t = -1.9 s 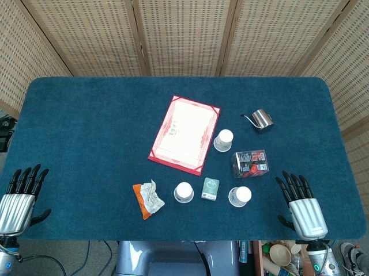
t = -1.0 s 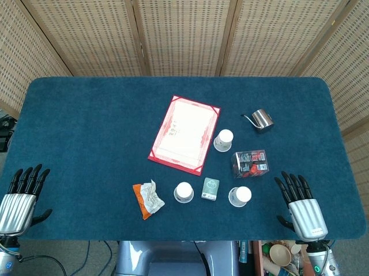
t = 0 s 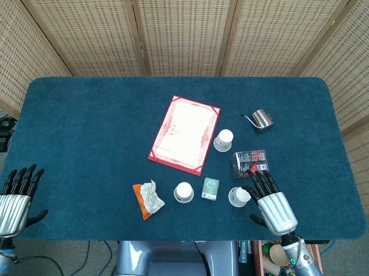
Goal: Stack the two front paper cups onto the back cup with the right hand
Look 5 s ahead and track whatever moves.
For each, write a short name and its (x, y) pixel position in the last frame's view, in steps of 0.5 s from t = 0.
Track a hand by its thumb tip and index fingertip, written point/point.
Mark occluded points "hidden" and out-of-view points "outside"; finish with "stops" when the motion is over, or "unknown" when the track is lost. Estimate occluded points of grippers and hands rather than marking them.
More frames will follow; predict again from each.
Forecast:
white paper cup: (240, 197) (240, 197) (240, 197) (240, 197) (240, 198) (239, 193) (231, 180) (219, 165) (219, 147) (219, 137) (227, 134)
right robot hand: (251, 216)/(242, 187) (247, 210)/(241, 182) (246, 207)/(242, 179) (247, 206)/(243, 181) (247, 206)/(244, 184) (246, 201)/(242, 182) (239, 190)/(233, 170) (227, 174)/(221, 155) (226, 156)/(221, 137) (225, 146)/(222, 127) (233, 142)/(231, 123)

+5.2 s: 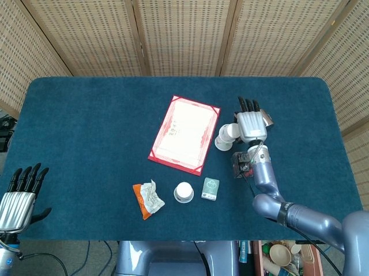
white paper cup: (229, 132) (225, 139) stops
white paper cup: (184, 193) (184, 193) (184, 193) (184, 193) (184, 193) (184, 193) (183, 193) (186, 184) (204, 149) (229, 133) (233, 133)
left robot hand: (51, 208)/(48, 168) (52, 209)/(49, 168) (51, 209)/(48, 169) (55, 211)/(54, 171) (56, 211)/(55, 171) (57, 212)/(56, 171) (56, 211)/(55, 171) (57, 212)/(56, 171) (57, 212)/(57, 172) (59, 213)/(60, 173) (59, 213)/(60, 173)
right robot hand: (236, 141)/(235, 121) (239, 144)/(236, 112) (226, 159)/(219, 125) (205, 198)/(196, 168) (195, 204)/(184, 175) (192, 205)/(182, 178) (189, 203)/(180, 182) (191, 192)/(184, 172) (208, 160)/(203, 139) (231, 143)/(231, 122) (235, 141)/(236, 121)

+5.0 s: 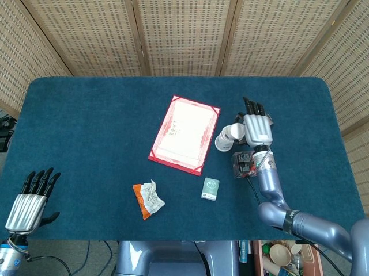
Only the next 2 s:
white paper cup: (233, 133) (231, 132) (229, 134) (226, 136) (225, 138)
right robot hand: (235, 141)/(236, 121) (233, 140)/(234, 120) (231, 142)/(232, 118) (231, 146)/(231, 113) (232, 150)/(231, 110)

